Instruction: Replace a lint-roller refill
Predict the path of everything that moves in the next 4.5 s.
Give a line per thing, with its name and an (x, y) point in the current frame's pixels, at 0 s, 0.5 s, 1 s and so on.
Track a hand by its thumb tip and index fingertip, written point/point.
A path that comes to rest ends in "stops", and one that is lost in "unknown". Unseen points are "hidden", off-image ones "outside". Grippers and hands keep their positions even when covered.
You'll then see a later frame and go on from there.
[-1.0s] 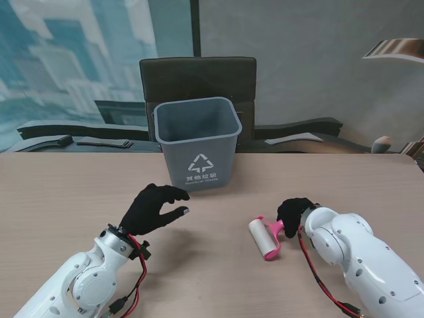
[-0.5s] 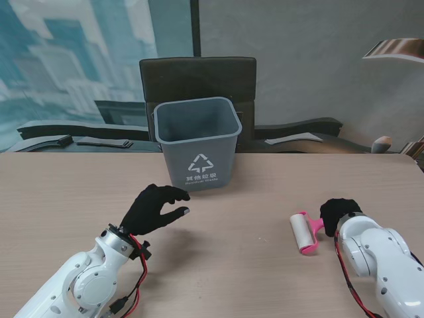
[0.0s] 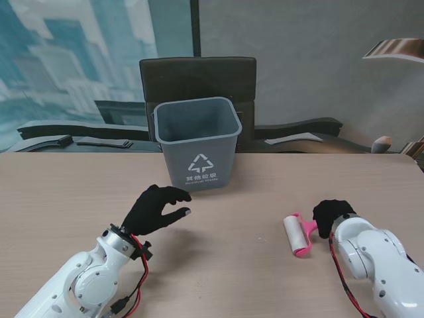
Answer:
pink lint roller with white roll: (304, 232) (270, 241) (266, 205) (281, 205) (285, 207) (287, 211) stops
left black-gloved robot hand: (189, 211)/(190, 199) (191, 212)/(191, 199) (191, 213)/(192, 201) (192, 213)/(193, 201) (190, 211)/(191, 199) (188, 209)/(189, 197) (191, 196)/(191, 178) (190, 210)/(191, 184) (189, 208)/(188, 182) (187, 207)/(187, 182)
right black-gloved robot hand: (323, 236)/(315, 219) (288, 241)/(279, 226) (279, 214)/(277, 198) (291, 214)/(290, 196) (296, 214)/(296, 196) (300, 215)/(300, 197) (252, 189)/(251, 168) (233, 201)/(231, 181) (232, 206)/(230, 187) (233, 205)/(231, 187)

